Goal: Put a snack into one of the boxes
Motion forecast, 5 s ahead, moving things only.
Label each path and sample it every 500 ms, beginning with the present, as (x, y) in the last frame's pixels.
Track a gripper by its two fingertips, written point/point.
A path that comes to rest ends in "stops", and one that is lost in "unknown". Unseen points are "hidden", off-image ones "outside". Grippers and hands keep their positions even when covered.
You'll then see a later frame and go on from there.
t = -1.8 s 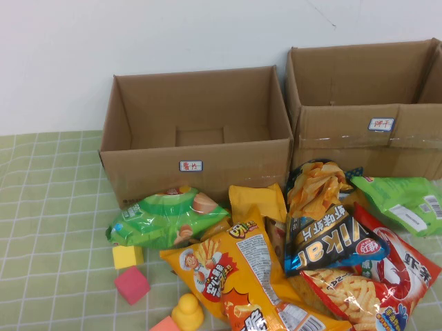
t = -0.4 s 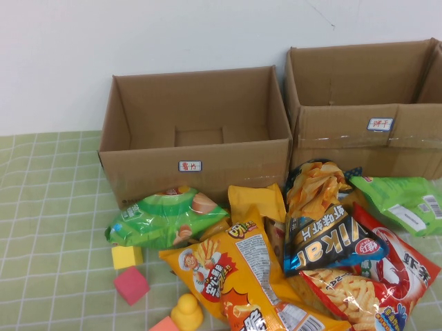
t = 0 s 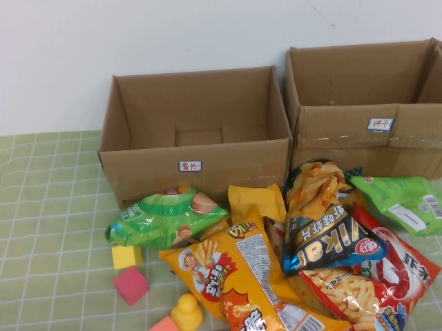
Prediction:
robot's left gripper: outside outside outside outside outside outside outside outside outside outside (36, 214)/(36, 214)

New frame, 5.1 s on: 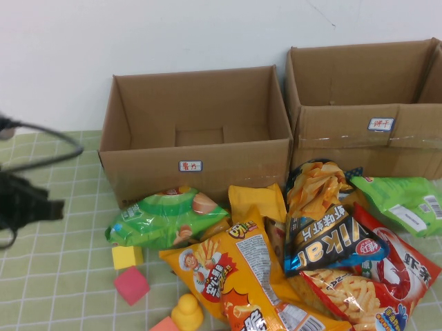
green cucumber chip bag: (166, 219) (166, 219) (166, 219) (159, 212) (151, 205) (144, 197) (157, 185) (179, 143) (240, 91) (249, 54) (204, 78)
yellow cube: (127, 255) (127, 255) (127, 255) (123, 259) (119, 263) (115, 266) stops
robot's left gripper: (50, 198)/(50, 198) (104, 181)/(132, 195) (140, 213)/(157, 241) (132, 213)/(149, 241) (128, 219)/(135, 231) (116, 201)/(121, 206) (130, 207)/(136, 212) (141, 165)/(148, 170) (225, 123)/(233, 126) (233, 49)/(240, 54) (164, 87)/(171, 92)

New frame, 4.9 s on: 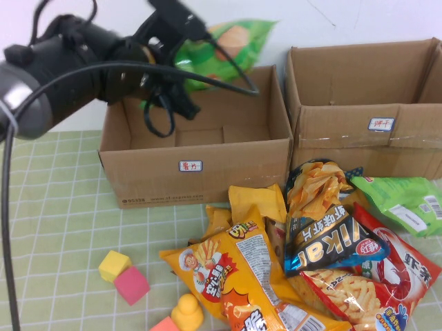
green cucumber chip bag: (210, 61) (182, 148) stops
large orange snack bag: (245, 284) (245, 284) (245, 284) (245, 284) (245, 284) (245, 284) (244, 283) (241, 282) (238, 281) stops
robot's left gripper: (181, 80)/(187, 84) (117, 104)/(134, 114) (168, 123)/(169, 123) (88, 114)/(88, 114) (50, 294)/(50, 294) (24, 325)/(24, 325) (35, 321)/(36, 321) (39, 313)/(39, 314) (38, 312)/(39, 312) stops
robot's right gripper: outside outside outside outside outside (376, 305)/(381, 302) outside (285, 293)/(291, 289) (257, 246)/(262, 241) (332, 198)/(346, 192) (334, 205)/(358, 196)

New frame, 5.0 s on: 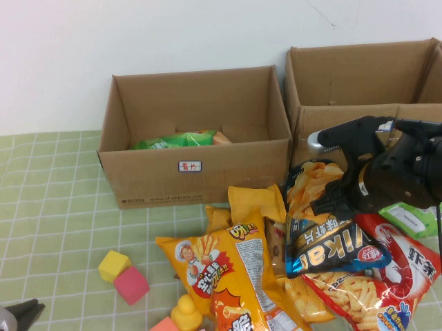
green cucumber chip bag: (182, 148) (182, 148) (182, 148) (182, 148) (182, 148) (182, 148) (182, 148) (182, 148) (174, 145) (171, 143) (171, 143)
blue and black Vikar chip bag: (329, 223) (327, 225) (324, 228) (320, 230) (316, 230) (322, 160) (270, 76) (217, 100) (221, 114) (228, 115) (228, 115)
large orange snack bag: (236, 281) (236, 281) (235, 281) (228, 283) (221, 283) stops
yellow rubber duck: (186, 314) (186, 314) (186, 314) (180, 317) (175, 319) stops
light green snack bag with barcode: (404, 203) (405, 204) (407, 205) (410, 215) stops
robot's right gripper: (334, 205)/(358, 196) (325, 215)/(349, 210) (309, 223)/(334, 223) (301, 233)/(324, 233) (309, 228)/(313, 228) (323, 158)/(325, 158) (293, 58)/(294, 58) (202, 63)/(208, 64) (209, 55)/(223, 53) (293, 110)/(293, 110) (410, 184)/(410, 184)

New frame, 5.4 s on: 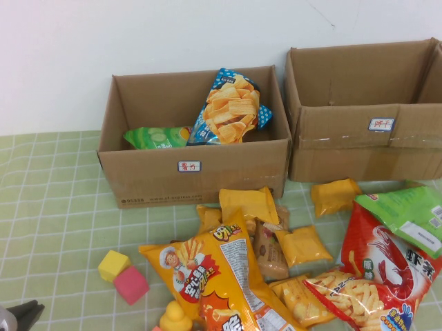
robot's left gripper: (36, 311)/(36, 311) (21, 300)/(21, 300) outside outside outside outside outside outside stops

